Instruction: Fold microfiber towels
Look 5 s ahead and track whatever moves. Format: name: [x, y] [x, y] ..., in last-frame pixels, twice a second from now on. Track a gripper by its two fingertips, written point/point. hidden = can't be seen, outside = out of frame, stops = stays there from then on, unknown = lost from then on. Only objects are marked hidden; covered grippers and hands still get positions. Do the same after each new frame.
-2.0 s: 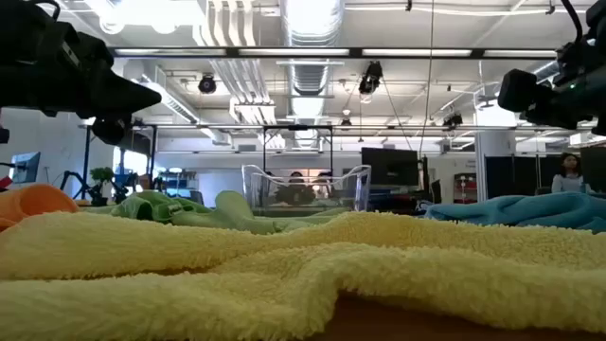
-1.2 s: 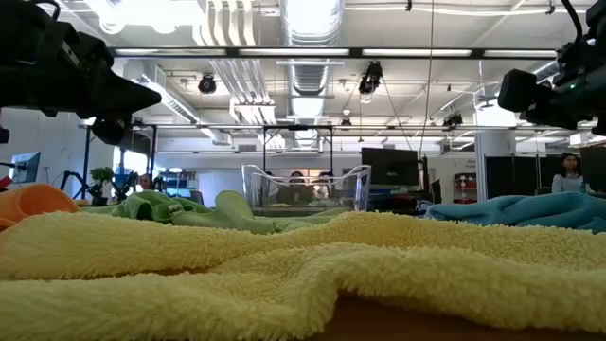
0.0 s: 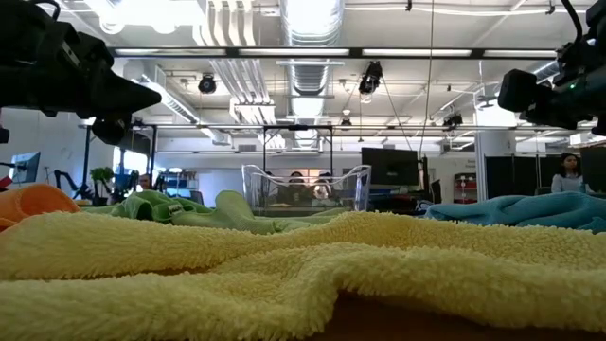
robot's left gripper: [161, 111]/[161, 111] [161, 111]/[161, 111] [161, 111]/[161, 111] [161, 111]/[161, 111] [161, 111]/[161, 111] [161, 111]/[161, 111] [161, 108]/[161, 108] [164, 87]/[164, 87] [169, 94]/[169, 94] [176, 110]/[176, 110] [177, 116]/[177, 116]
robot's right gripper: [520, 117]/[526, 119] [520, 117]/[526, 119] [520, 117]/[526, 119] [519, 114]/[524, 116] [504, 61]/[508, 65] [491, 8]/[494, 12] [462, 12]/[468, 18] [448, 45]/[451, 53] [440, 91]/[437, 101] [435, 139]/[425, 144] [427, 203]/[413, 203]

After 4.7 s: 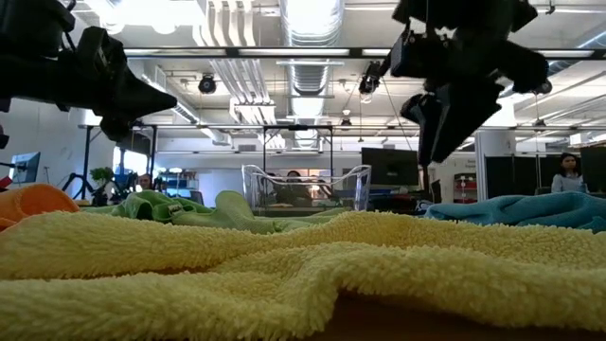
light green microfiber towel: [282, 224] [282, 224] [282, 224] [284, 223] [288, 220] [292, 217] stops
robot's left gripper: [177, 115]/[177, 115] [177, 115]/[177, 115] [178, 112]/[178, 112] [182, 88]/[182, 88] [182, 79]/[182, 79] [182, 74]/[182, 66] [204, 80]/[203, 71] [246, 104]/[245, 97] [264, 145]/[263, 137] [255, 188]/[255, 180] [257, 170]/[255, 163]
robot's right gripper: [434, 166]/[422, 169] [421, 221]/[407, 219] [416, 246]/[405, 240] [411, 241]/[410, 241] [386, 206]/[386, 206] [379, 190]/[379, 190] [375, 183]/[375, 183] [377, 183]/[377, 183] [377, 183]/[377, 183] [375, 183]/[375, 183] [366, 180]/[366, 180]

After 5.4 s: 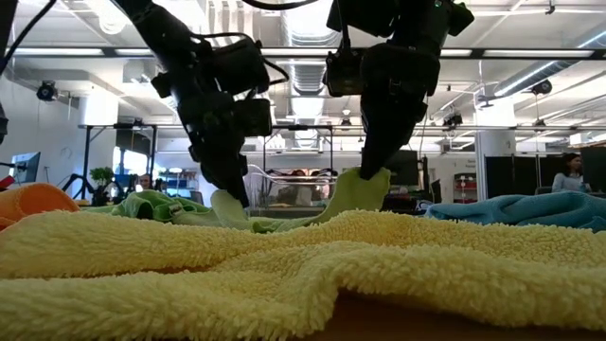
light green microfiber towel: [293, 215] [291, 216] [291, 217] [291, 217] [291, 217] [291, 217] [291, 217] [293, 211] [288, 197] [280, 183] [271, 184]
robot's left gripper: [243, 205]/[242, 199] [226, 211]/[225, 204] [200, 218]/[196, 211] [198, 215]/[195, 208] [186, 219]/[182, 213] [180, 230]/[176, 224] [192, 220]/[191, 217] [194, 215]/[194, 215] [187, 154]/[187, 154] [169, 131]/[169, 131] [177, 130]/[177, 130]
robot's right gripper: [365, 179]/[365, 179] [365, 180]/[365, 180] [365, 180]/[365, 180] [365, 180]/[365, 180] [365, 180]/[365, 180] [364, 180]/[364, 180] [365, 180]/[365, 180] [366, 172]/[366, 172] [390, 156]/[390, 156] [396, 141]/[396, 141] [375, 151]/[375, 151]

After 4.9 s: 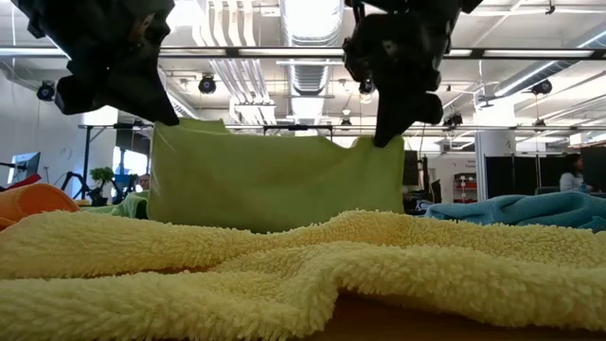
light green microfiber towel: [274, 182] [259, 191] [254, 201] [253, 197] [245, 198] [248, 207] [251, 211] [255, 219] stops
robot's left gripper: [177, 126]/[177, 126] [175, 145]/[175, 145] [164, 162]/[164, 162] [152, 146]/[152, 146] [136, 169]/[136, 169] [137, 184]/[137, 184] [143, 184]/[144, 184] [135, 179]/[147, 179] [147, 149]/[157, 147] [163, 196]/[173, 193] [161, 220]/[171, 220]
robot's right gripper: [380, 148]/[380, 148] [353, 165]/[353, 165] [353, 173]/[353, 173] [358, 159]/[358, 159] [347, 174]/[347, 174] [339, 194]/[339, 194] [339, 194]/[339, 194] [347, 187]/[354, 188] [339, 174]/[343, 177] [351, 222]/[355, 223] [379, 234]/[383, 235]

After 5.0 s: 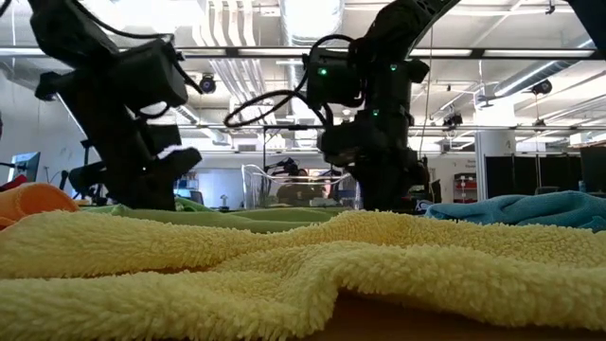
light green microfiber towel: [258, 222] [288, 223] stops
robot's left gripper: [161, 220]/[171, 220] [175, 208]/[184, 208] [216, 169]/[223, 165] [214, 178]/[221, 175] [215, 177]/[222, 173] [214, 178]/[221, 174] [214, 178]/[220, 175] [215, 178]/[221, 174] [224, 205]/[231, 204] [226, 226]/[233, 226] [215, 227]/[222, 227]
robot's right gripper: [379, 234]/[383, 235] [426, 229]/[429, 229] [407, 175]/[410, 175] [464, 190]/[468, 191] [473, 225]/[478, 224] [472, 224]/[478, 223] [443, 185]/[448, 185] [426, 138]/[430, 141] [394, 163]/[398, 167] [371, 209]/[376, 211] [381, 230]/[387, 232]

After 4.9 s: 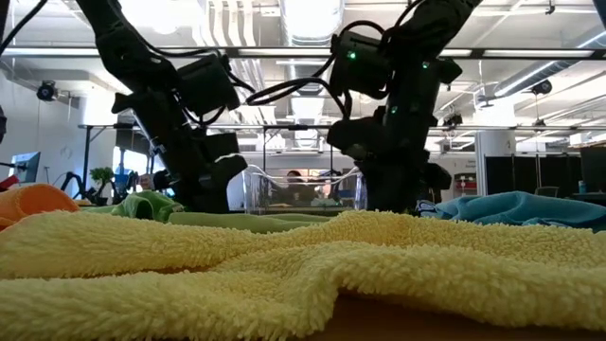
fluffy yellow towel: [299, 273] [299, 273] [299, 273] [303, 273] [323, 276] [342, 278] [350, 279] stops
robot's left gripper: [215, 227]/[222, 228] [224, 202]/[231, 200] [214, 165]/[221, 161] [207, 173]/[214, 168] [206, 171]/[212, 166] [202, 172]/[207, 167] [221, 169]/[225, 164] [223, 206]/[227, 204] [227, 228]/[231, 227] [229, 217]/[235, 219] [274, 168]/[280, 164]
robot's right gripper: [376, 230]/[382, 232] [368, 208]/[373, 210] [391, 163]/[393, 170] [455, 218]/[455, 224] [532, 260]/[531, 264] outside [476, 164]/[476, 171] [392, 175]/[396, 177] [398, 226]/[401, 226] [392, 229]/[395, 232] [359, 188]/[363, 191]

